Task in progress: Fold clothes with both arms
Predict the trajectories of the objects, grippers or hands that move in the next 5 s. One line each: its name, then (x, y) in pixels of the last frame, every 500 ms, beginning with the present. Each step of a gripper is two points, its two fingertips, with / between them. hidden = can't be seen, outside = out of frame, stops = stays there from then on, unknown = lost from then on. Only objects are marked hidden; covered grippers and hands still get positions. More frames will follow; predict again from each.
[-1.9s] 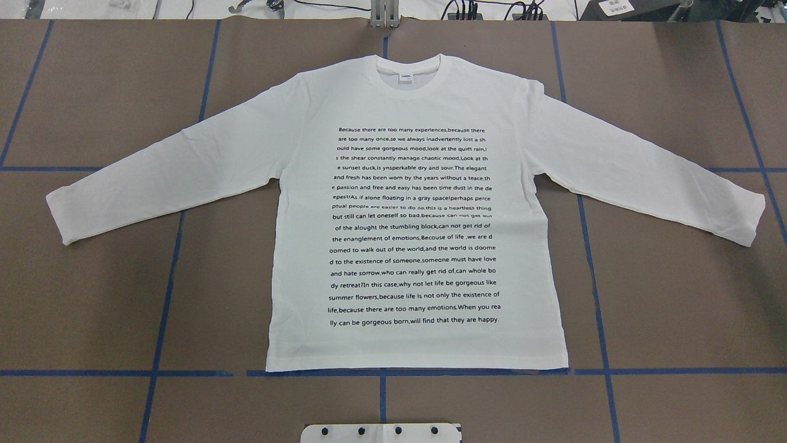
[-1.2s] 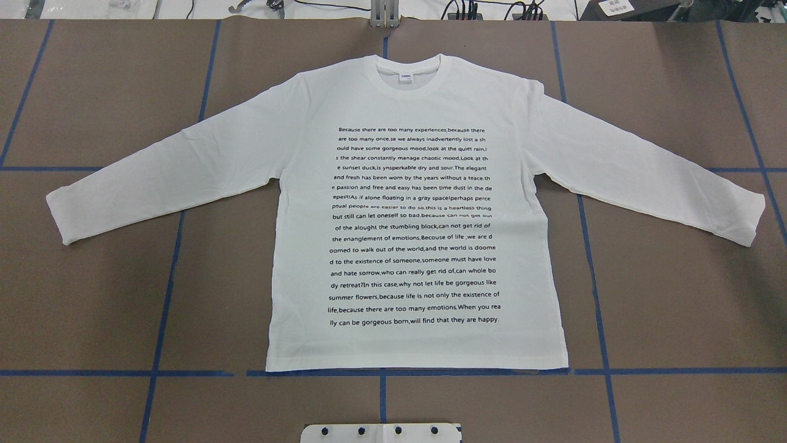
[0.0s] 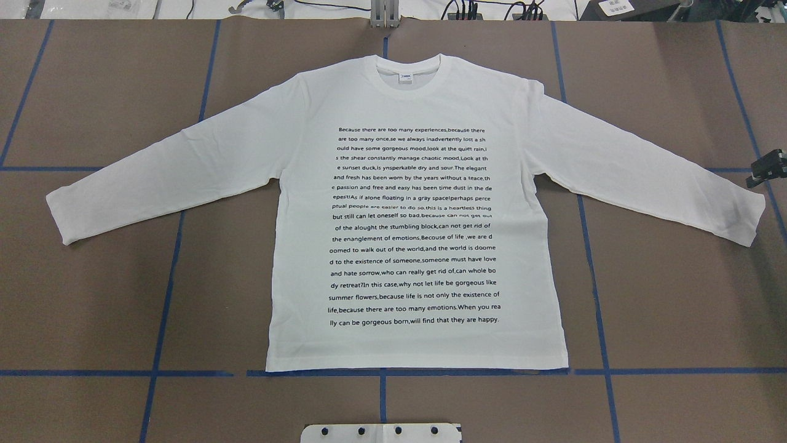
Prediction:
white long-sleeved printed shirt: (411, 209) (411, 209) (411, 209) (411, 209) (411, 209) (404, 209) (390, 209) (374, 211) stops
robot's left gripper: outside outside outside outside outside outside outside outside outside outside outside/(18, 139)
robot's right gripper: (749, 184)/outside (751, 194)/outside (747, 199)/(781, 203) (750, 200)/(763, 202) (740, 190)/(741, 190) (672, 158)/(673, 158) (523, 119)/(524, 120) (379, 108)/(380, 109) (321, 136)/(322, 137) (289, 153)/(290, 153) (261, 150)/(283, 165)

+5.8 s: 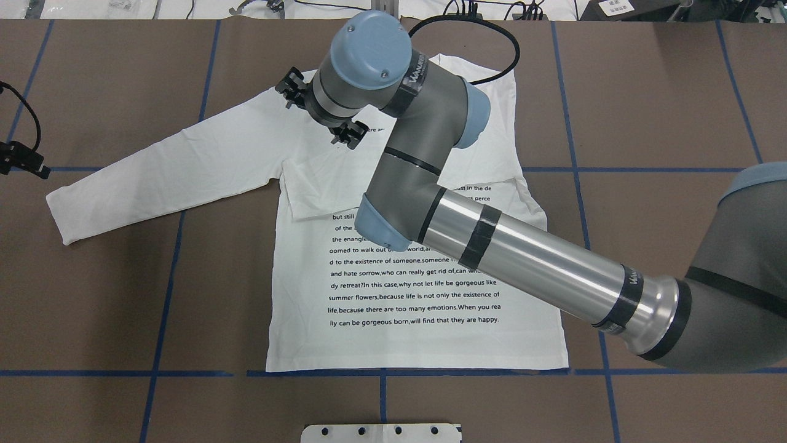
white long-sleeved printed shirt: (369, 212) (369, 212) (369, 212) (369, 212) (370, 212) (377, 212) (388, 214) (400, 216) (412, 218) stops
robot's left gripper: (9, 171)/(47, 176) (29, 193)/(61, 196) (44, 203)/(71, 206) (50, 206)/(70, 209) (66, 205)/(67, 205) (106, 181)/(107, 181) (211, 156)/(212, 156) (331, 150)/(332, 150) (453, 119)/(454, 119) (513, 145)/(514, 145) (528, 161)/(529, 161)
robot's right gripper: (292, 107)/(333, 139) (322, 111)/(361, 142) (328, 113)/(366, 144) (328, 113)/(367, 144) (328, 112)/(367, 144) (382, 108)/(420, 140) (468, 97)/(506, 124) (592, 102)/(630, 121) (634, 120)/(672, 135) (653, 128)/(690, 144) (663, 134)/(699, 150)

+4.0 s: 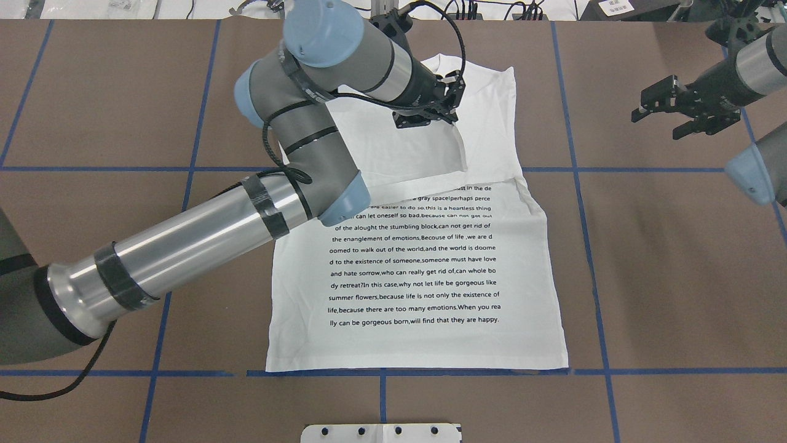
robot's left gripper: (449, 119)/(450, 119) (512, 143)/(513, 143) (527, 161)/(528, 160) (528, 166)/(543, 159) (487, 177)/(522, 160) (381, 184)/(415, 175) (316, 180)/(349, 175) (302, 187)/(335, 183) stops
robot's right gripper: (632, 119)/(671, 134) (653, 128)/(689, 143) (662, 134)/(699, 150) (662, 133)/(698, 150) (617, 143)/(655, 163) (568, 216)/(608, 241) (548, 293)/(589, 319) (546, 341)/(586, 365) (549, 356)/(585, 378) stops

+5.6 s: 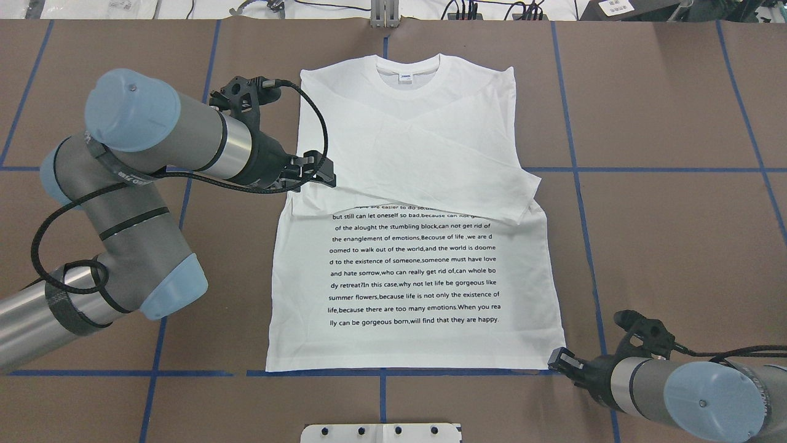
robot's left gripper: (301, 186)/(334, 182) (302, 186)/(334, 182) (300, 188)/(333, 183) (293, 193)/(325, 188) (292, 193)/(324, 188) (292, 192)/(325, 187) (292, 192)/(325, 187) (293, 193)/(325, 187) (291, 236)/(323, 228) (271, 329)/(308, 320) (257, 370)/(293, 362)
robot's right gripper: (550, 363)/(578, 380) (562, 372)/(562, 372) (559, 370)/(559, 370) (559, 367)/(563, 370) (545, 358)/(578, 380) (543, 359)/(566, 375) (550, 357)/(565, 367) (558, 356)/(558, 356) stops

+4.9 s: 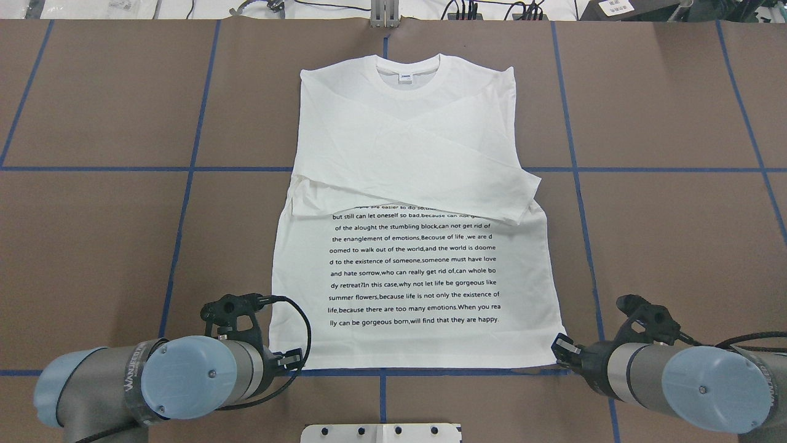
white long-sleeved printed shirt: (412, 218) (412, 218) (412, 218) (412, 218) (412, 219) (409, 227) (404, 247) (401, 265) (404, 239) (405, 209) (406, 183)
robot's left gripper: (257, 368)/(293, 360) (259, 374)/(292, 366) (260, 371)/(289, 365) (262, 367)/(285, 362) (273, 363)/(273, 363) (263, 364)/(263, 364) (236, 375)/(236, 375) (231, 404)/(231, 404) (262, 322)/(262, 322) (280, 172)/(280, 172) (291, 108)/(291, 108)
robot's right gripper: (561, 358)/(561, 358) (560, 358)/(560, 358) (560, 358)/(560, 358) (560, 358)/(560, 358) (560, 359)/(560, 359) (552, 375)/(552, 375) (537, 421)/(537, 421) (545, 435)/(545, 435) (573, 357)/(573, 357) (556, 233)/(556, 233) (548, 156)/(548, 156)

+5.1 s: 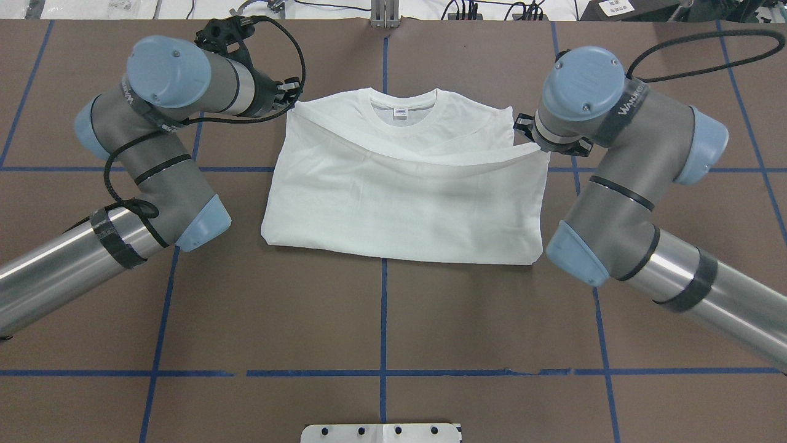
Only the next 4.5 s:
white long-sleeved printed shirt: (406, 180) (404, 172) (401, 167) (398, 163) (398, 162) (398, 162) (398, 163) (398, 163) (398, 164) (401, 171)
robot's left gripper: (291, 105)/(291, 105) (294, 94)/(295, 94) (293, 96)/(293, 96) (282, 103)/(284, 103) (260, 112)/(281, 104) stops
robot's right gripper: (546, 148)/(546, 148) (531, 112)/(531, 112) (521, 103)/(521, 103) (511, 99)/(515, 100) (497, 93)/(523, 104) (516, 151)/(544, 171) (510, 199)/(535, 222) (511, 217)/(535, 240) (515, 227)/(525, 237) (518, 241)/(518, 242)

